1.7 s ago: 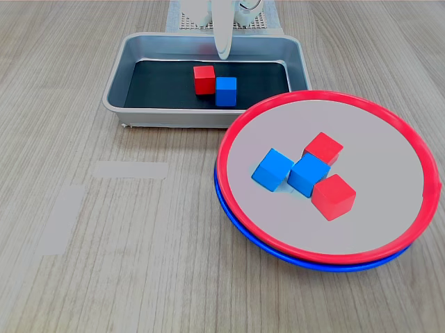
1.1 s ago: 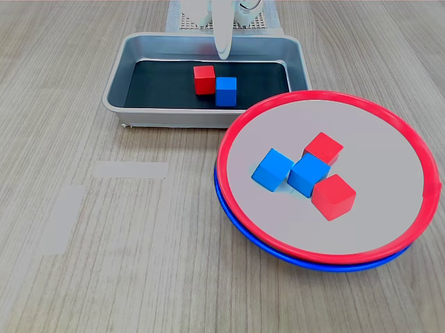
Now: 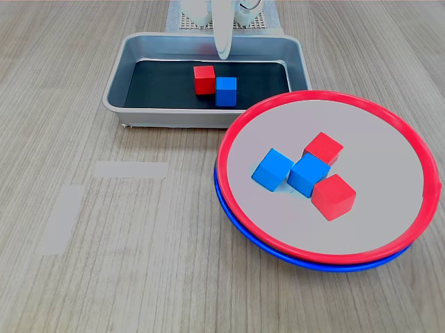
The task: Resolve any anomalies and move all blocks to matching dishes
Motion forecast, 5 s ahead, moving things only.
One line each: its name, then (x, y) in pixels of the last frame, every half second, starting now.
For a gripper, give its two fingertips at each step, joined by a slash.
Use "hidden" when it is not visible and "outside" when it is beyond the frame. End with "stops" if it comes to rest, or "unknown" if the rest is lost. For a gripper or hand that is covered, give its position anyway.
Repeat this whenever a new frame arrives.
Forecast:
red-rimmed dish: (328, 178) (328, 178) (328, 178) (327, 176) (325, 173) (344, 158) (347, 141) (265, 129) (183, 138) (135, 160) (88, 181)
blue cube: (273, 170) (273, 170) (273, 170) (271, 168) (268, 164) (294, 163) (302, 157) (225, 148) (150, 154) (107, 171) (63, 189)
blue cube: (309, 175) (309, 175) (309, 175) (307, 174) (304, 171) (328, 166) (339, 157) (267, 150) (191, 158) (146, 176) (101, 194)
red cube: (323, 151) (323, 151) (323, 151) (322, 150) (319, 147) (337, 140) (345, 128) (282, 121) (214, 132) (170, 153) (126, 173)
red cube: (334, 198) (334, 198) (334, 198) (332, 197) (328, 196) (356, 186) (373, 173) (299, 168) (219, 180) (170, 198) (121, 216)
white robot gripper: (223, 59)/(223, 54) (257, 67)/(246, 63) (290, 74)/(270, 73) (297, 115)/(275, 103) (300, 137)/(280, 119) (296, 126)/(279, 106) (287, 100)/(272, 85) (224, 71)/(222, 62) (163, 75)/(170, 65) (123, 99)/(133, 86) (83, 122)/(97, 108)

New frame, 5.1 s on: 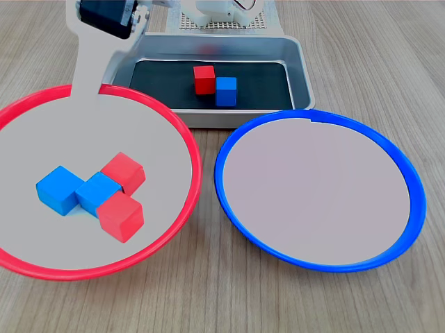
red-rimmed dish: (86, 182) (101, 186) (114, 190) (111, 192) (109, 191) stops
red cube: (204, 80) (204, 80) (204, 80) (204, 80) (204, 80) (204, 79) (204, 79) (203, 78) (190, 78) (159, 96) (108, 166)
blue cube: (60, 191) (80, 201) (96, 209) (93, 211) (90, 207) stops
blue cube: (98, 194) (115, 199) (129, 203) (128, 204) (123, 205) (120, 206) stops
red cube: (124, 173) (137, 177) (147, 180) (143, 179) (141, 182) (141, 185) stops
red cube: (120, 216) (141, 215) (157, 214) (156, 214) (151, 215) (147, 216) stops
white robot gripper: (81, 121)/(95, 107) (79, 127)/(95, 111) (75, 132)/(93, 113) (52, 131)/(76, 111) (37, 123)/(59, 102) (55, 113)/(70, 94) (119, 103)/(120, 86) (182, 93)/(170, 78) (186, 90)/(181, 76) (147, 105)/(159, 91) (104, 166)/(120, 149)

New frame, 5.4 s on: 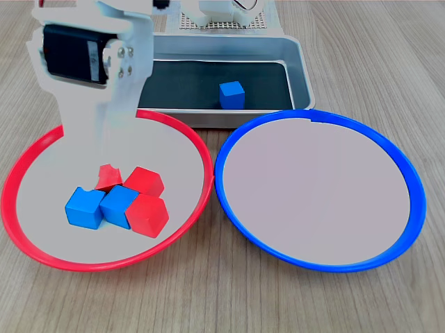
red cube: (108, 178) (108, 178) hidden (113, 149) (118, 155) (124, 162) (127, 166) stops
blue cube: (85, 207) (85, 208) (84, 204) (81, 198) (82, 197) (85, 200) (87, 190) (161, 144) (308, 186) (337, 206) (331, 205)
red cube: (147, 216) (147, 216) (150, 213) (149, 207) (148, 206) (149, 210) stops
white robot gripper: (88, 191)/(115, 168) (83, 220)/(110, 192) (92, 228)/(111, 191) (81, 225)/(100, 187) (71, 219)/(92, 185) (68, 214)/(88, 184) (80, 198)/(98, 176) (162, 148)/(169, 130) (310, 182)/(286, 155) (277, 116)/(246, 91) (238, 92)/(212, 72)

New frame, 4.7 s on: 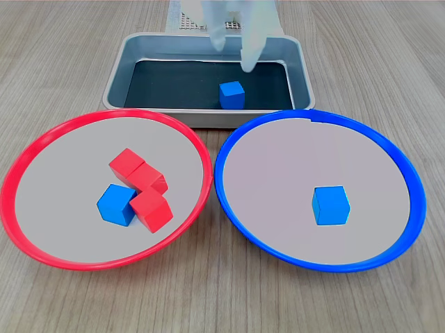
red cube: (127, 166) (127, 166) (127, 166) (127, 166) (127, 166) (127, 166) (133, 162) (138, 159) (145, 155) stops
blue cube: (232, 96) (232, 96) (248, 78) (296, 114) (287, 181) stops
blue cube: (331, 205) (331, 205) (331, 205) (331, 205) (339, 214) stops
blue cube: (117, 205) (117, 205) (117, 205) (117, 205) (117, 205) (117, 205) (117, 205) (118, 205) (119, 204) (136, 182) (216, 116)
white robot gripper: (248, 71)/(218, 50) (232, 105)/(209, 86) (250, 90)/(232, 71) (300, 127)/(282, 108) (294, 165)/(268, 144) (111, 188)/(131, 162) (106, 201)/(126, 171) (100, 214)/(121, 180) (103, 223)/(122, 187) (131, 202)/(143, 171) (209, 120)/(212, 103)

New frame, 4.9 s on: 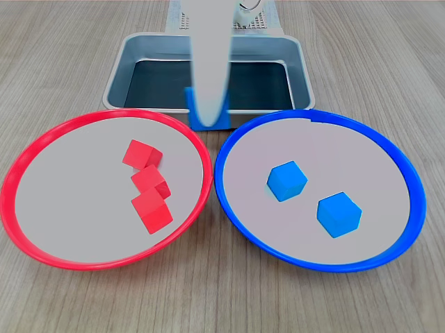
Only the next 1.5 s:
blue cube: (287, 181) (293, 181) (299, 181) (303, 180)
blue cube: (339, 214) (339, 208) (338, 201) (338, 196)
blue cube: (208, 108) (246, 145) (285, 182) (316, 211)
white robot gripper: (208, 126)/(211, 108) (214, 100)/(216, 86) (220, 75)/(221, 65) (225, 54)/(225, 49)

